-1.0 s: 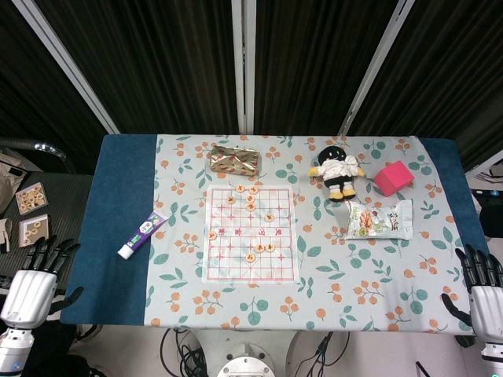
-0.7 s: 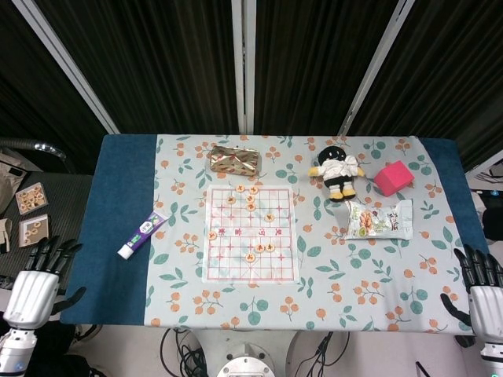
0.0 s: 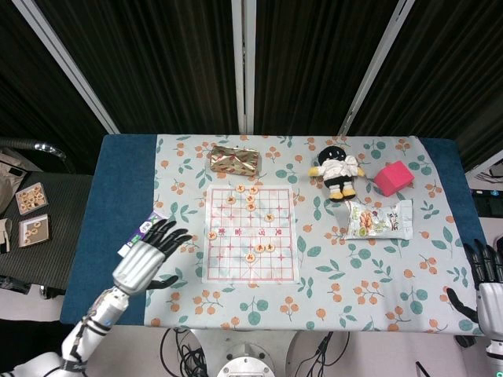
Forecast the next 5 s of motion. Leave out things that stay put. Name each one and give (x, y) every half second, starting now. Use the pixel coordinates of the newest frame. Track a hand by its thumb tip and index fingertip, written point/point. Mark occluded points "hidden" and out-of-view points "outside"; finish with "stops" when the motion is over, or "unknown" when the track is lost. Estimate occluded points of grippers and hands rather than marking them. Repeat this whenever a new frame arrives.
round wooden Chinese chess piece: (270, 247) (270, 247) (270, 247) (270, 247) (270, 247) (270, 249) (270, 246) (266, 237) (265, 233) (268, 234) (269, 235)
left robot hand: (177, 277)/(191, 237) (244, 275)/(260, 239) (266, 265)/(280, 232) (267, 255)/(277, 234) (268, 254)/(273, 240) (267, 252)/(270, 243) (267, 250)/(269, 240) (263, 241)/(265, 231) (262, 237)/(264, 228) (265, 238)/(268, 228) (266, 237)/(271, 224)
right robot hand: (449, 289)/(465, 244) (464, 295)/(488, 251) (478, 297)/(501, 256) (487, 297)/(501, 258) (492, 297)/(501, 258) stops

